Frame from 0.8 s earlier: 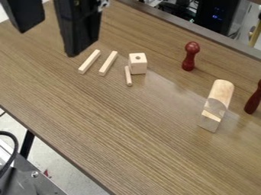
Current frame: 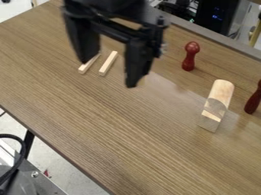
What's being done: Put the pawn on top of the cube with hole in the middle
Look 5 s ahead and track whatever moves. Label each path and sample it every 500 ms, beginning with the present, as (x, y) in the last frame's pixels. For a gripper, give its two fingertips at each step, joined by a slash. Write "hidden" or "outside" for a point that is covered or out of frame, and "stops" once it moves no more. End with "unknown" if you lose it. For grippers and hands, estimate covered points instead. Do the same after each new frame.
black robot gripper: (84, 62)/(131, 87) (112, 53)/(154, 72) (139, 44)/(177, 58) (163, 36)/(196, 45) (170, 32)/(200, 41) (177, 34)/(205, 45) (184, 37)/(210, 50) (185, 40)/(210, 54) (187, 42)/(209, 54) (189, 44)/(207, 54) (188, 43)/(203, 51)

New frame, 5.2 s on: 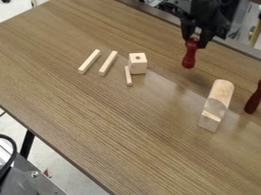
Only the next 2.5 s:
dark red wooden pawn: (190, 53) (171, 42) (155, 36) (144, 38) (140, 39) (139, 40)
black robot gripper: (186, 40)/(201, 48) (166, 28)/(182, 36) (149, 22)/(166, 30) (137, 24)/(154, 32) (134, 26)/(150, 33) (132, 27)/(148, 35)

